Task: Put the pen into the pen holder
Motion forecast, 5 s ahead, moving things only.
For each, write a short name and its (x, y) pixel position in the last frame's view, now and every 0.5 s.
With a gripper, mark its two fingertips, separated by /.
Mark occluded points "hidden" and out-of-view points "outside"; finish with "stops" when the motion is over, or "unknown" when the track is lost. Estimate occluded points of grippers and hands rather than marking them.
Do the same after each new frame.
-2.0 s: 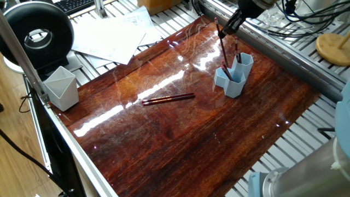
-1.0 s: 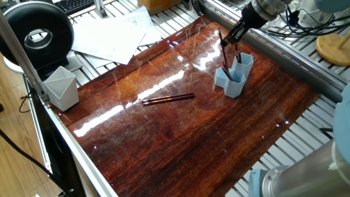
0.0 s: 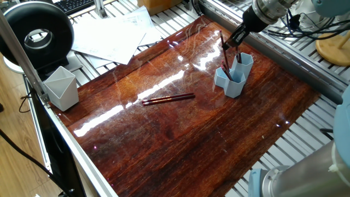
dark red pencil: (225, 52) (224, 57) (221, 67) (205, 77) (197, 83) stops
gripper: (224, 48)/(224, 48) (223, 49)/(224, 47) (222, 50)/(224, 47) (222, 50)/(224, 47) (223, 51)/(225, 48) (222, 51)/(224, 48) (217, 51)/(219, 49) (221, 50)/(222, 49) (225, 50)/(225, 50) (232, 51)/(232, 51) (238, 50)/(238, 50)

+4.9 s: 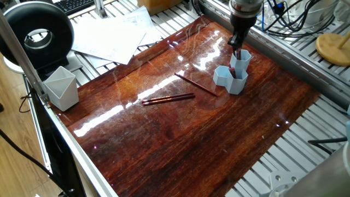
gripper: (237, 51)/(237, 51) (243, 50)/(243, 49) (248, 50)/(248, 50) (254, 49)/(254, 49) (262, 51)/(262, 51) (267, 54)/(267, 54) (260, 57)/(260, 56) (253, 58)/(253, 58) (254, 58)/(254, 58) (246, 46)/(246, 46) (209, 42)/(209, 42)

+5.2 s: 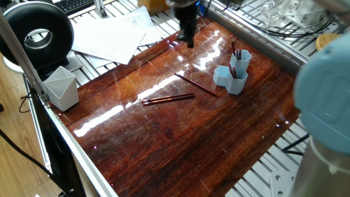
gripper: (191, 47)/(191, 47) (189, 52)/(189, 52) (197, 54)/(197, 54) (197, 58)/(198, 55) (193, 67)/(196, 62) (195, 71)/(198, 65) (204, 73)/(207, 66) (209, 71)/(212, 64) (208, 72)/(211, 64) (209, 71)/(212, 64) (205, 74)/(208, 67)

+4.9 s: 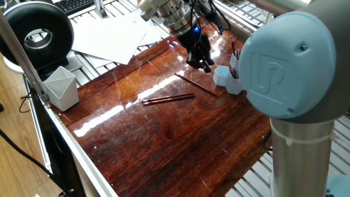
dark red pencil: (196, 85) (196, 85) (196, 85) (196, 85) (196, 84) (196, 84) (196, 82) (196, 77) (196, 67) (193, 54) (192, 51)
gripper: (208, 72)/(211, 64) (200, 78)/(203, 71) (194, 82)/(198, 75) (192, 83)/(195, 78) (191, 83)/(194, 78) (191, 83)/(193, 79) (191, 81)/(192, 80) (193, 77)/(193, 77) (191, 65)/(191, 65) (188, 53)/(188, 53) (189, 50)/(189, 50)

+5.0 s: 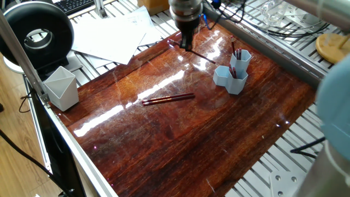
dark red pencil: (192, 51) (196, 52) (199, 54) (203, 56) (207, 58) (211, 58) (213, 56) (214, 52) (214, 51) (215, 50) (216, 52)
gripper: (189, 50)/(189, 50) (192, 49)/(192, 49) (196, 51)/(196, 51) (199, 55)/(199, 55) (203, 56)/(203, 56) (207, 56)/(207, 55) (207, 53)/(207, 53) (212, 50)/(212, 50) (211, 48)/(211, 47) (212, 47)/(212, 47) (214, 48)/(214, 48)

